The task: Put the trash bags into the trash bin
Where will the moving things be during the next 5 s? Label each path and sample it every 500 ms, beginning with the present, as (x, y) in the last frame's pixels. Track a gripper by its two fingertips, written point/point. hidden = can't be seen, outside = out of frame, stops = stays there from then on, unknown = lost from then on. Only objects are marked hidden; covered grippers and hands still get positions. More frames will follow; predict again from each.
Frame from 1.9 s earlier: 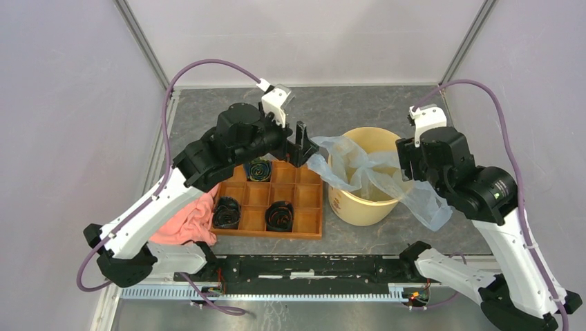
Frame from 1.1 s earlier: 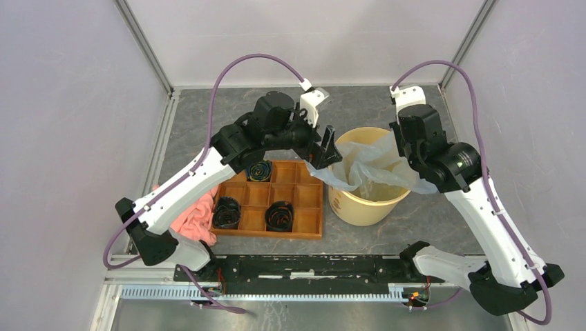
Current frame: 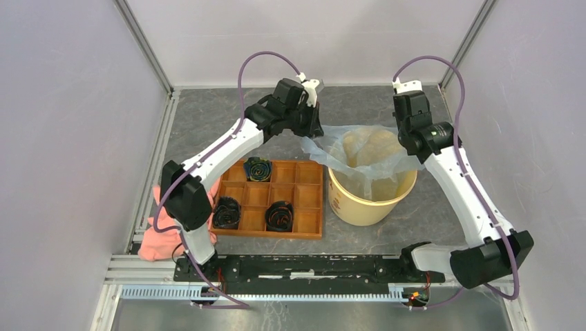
translucent blue trash bag: (363, 159) (363, 165) (366, 167) (365, 167) (364, 167) (366, 167) (367, 167) (368, 168) stops
robot's left gripper: (322, 133)/(322, 133) (318, 161)/(319, 161) (309, 158)/(321, 159) (287, 145)/(308, 152) (296, 157)/(312, 152) (302, 162)/(313, 151) (303, 171)/(313, 161) (313, 177)/(313, 177) (315, 192)/(315, 192) (303, 198)/(303, 198) (300, 199)/(300, 199)
robot's right gripper: (418, 133)/(419, 132) (414, 144)/(427, 142) (418, 137)/(453, 136) (405, 145)/(437, 142) (411, 154)/(441, 163) (420, 159)/(435, 165) (411, 160)/(436, 166) (419, 165)/(419, 165) (407, 187)/(407, 187) (409, 205)/(409, 205) (404, 211)/(404, 211)

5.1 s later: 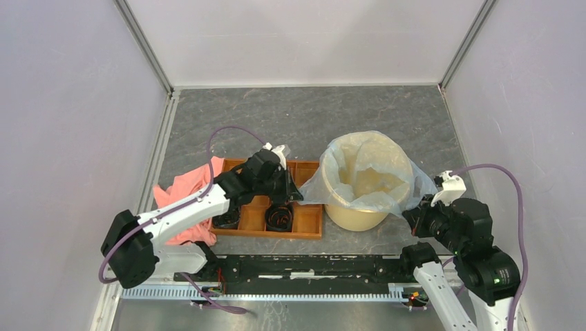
robot's left gripper: (301, 197)/(301, 197) (301, 196)/(301, 196) (314, 198)/(314, 198) (321, 200)/(321, 200) (319, 195)/(319, 195) (326, 202)/(326, 202) (327, 204)/(327, 204) stops
robot's right gripper: (404, 211)/(404, 211) (387, 222)/(387, 222) (391, 210)/(391, 210) (411, 187)/(413, 187) (406, 205)/(406, 205) (403, 198)/(424, 203) (435, 165)/(466, 177) (424, 153)/(446, 161) (402, 179)/(422, 186) (407, 179)/(427, 187) (435, 137)/(462, 146)

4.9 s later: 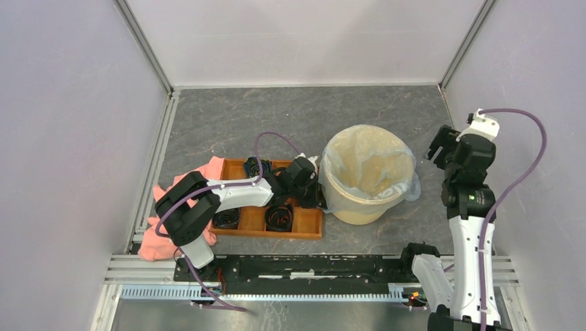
robot's left gripper: (327, 207)/(327, 207) (327, 207)/(327, 207) (328, 207)/(328, 207) (328, 208)/(328, 208) (328, 209)/(328, 209) (328, 209)/(328, 209) (326, 207)/(329, 207) (310, 207)/(326, 206) (298, 193)/(317, 193) (280, 175)/(300, 171) (285, 178)/(304, 173)
robot's right gripper: (435, 144)/(460, 153) (353, 147)/(369, 139) (374, 155)/(385, 153) (359, 163)/(384, 155) (340, 160)/(364, 154) (347, 176)/(371, 166) (346, 189)/(369, 178) (347, 193)/(370, 182) (349, 196)/(371, 185) (348, 187)/(371, 176) (351, 205)/(373, 193)

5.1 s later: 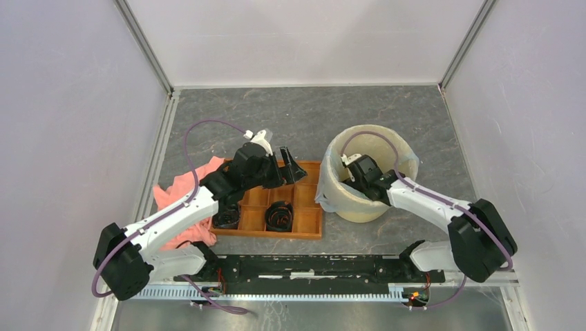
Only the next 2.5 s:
translucent blue trash bag: (366, 170) (394, 176) (426, 187) stops
yellow trash bin: (370, 174) (399, 181) (427, 190) stops
robot's left gripper: (285, 177)/(305, 173) (287, 182)/(305, 179) (282, 184)/(300, 183) (281, 180)/(299, 181) (273, 159)/(292, 162) (161, 109)/(183, 115)
robot's right gripper: (353, 206)/(375, 194) (381, 210)/(408, 206) (396, 208)/(424, 216) (404, 167)/(435, 173) (401, 144)/(433, 143) (470, 135)/(522, 126)

